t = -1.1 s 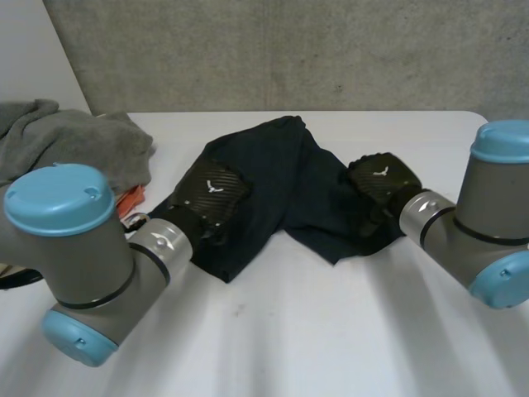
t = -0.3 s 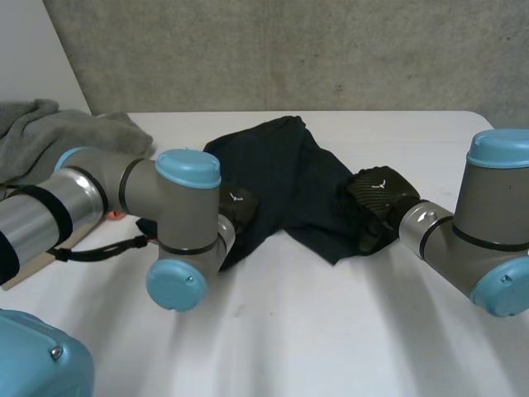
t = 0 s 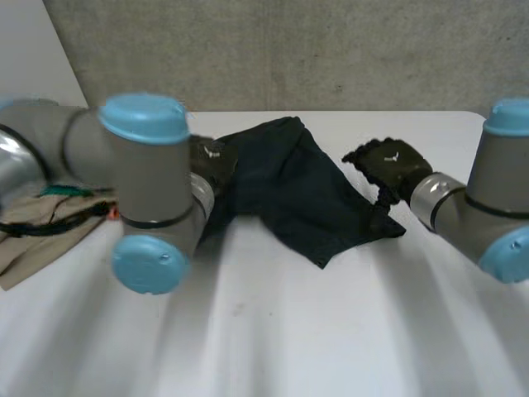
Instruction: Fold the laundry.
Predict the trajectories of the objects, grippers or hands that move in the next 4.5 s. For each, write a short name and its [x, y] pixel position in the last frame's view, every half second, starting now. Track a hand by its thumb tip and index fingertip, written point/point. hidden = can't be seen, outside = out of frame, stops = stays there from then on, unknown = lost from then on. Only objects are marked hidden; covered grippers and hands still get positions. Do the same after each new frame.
dark navy shorts: [283, 193] [274, 190] [200, 222] [213, 226] [220, 217] [255, 177] [269, 149] [271, 116] [276, 198] [276, 198]
left black-gloved robot hand: [222, 192]/[231, 176] [208, 160]/[220, 146] [135, 124]/[141, 101] [167, 236]/[193, 157] [198, 276]/[216, 249] [165, 120]/[185, 103] [163, 66]/[176, 51] [156, 104]/[170, 76] [175, 237]/[193, 190] [210, 270]/[220, 244]
right black-gloved robot hand: [374, 227]/[344, 160] [332, 237]/[313, 207] [184, 288]/[167, 233] [336, 238]/[284, 174] [336, 221]/[313, 199] [405, 133]/[388, 116] [381, 101]/[364, 83] [375, 131]/[359, 114] [365, 252]/[352, 233] [367, 249]/[354, 230]

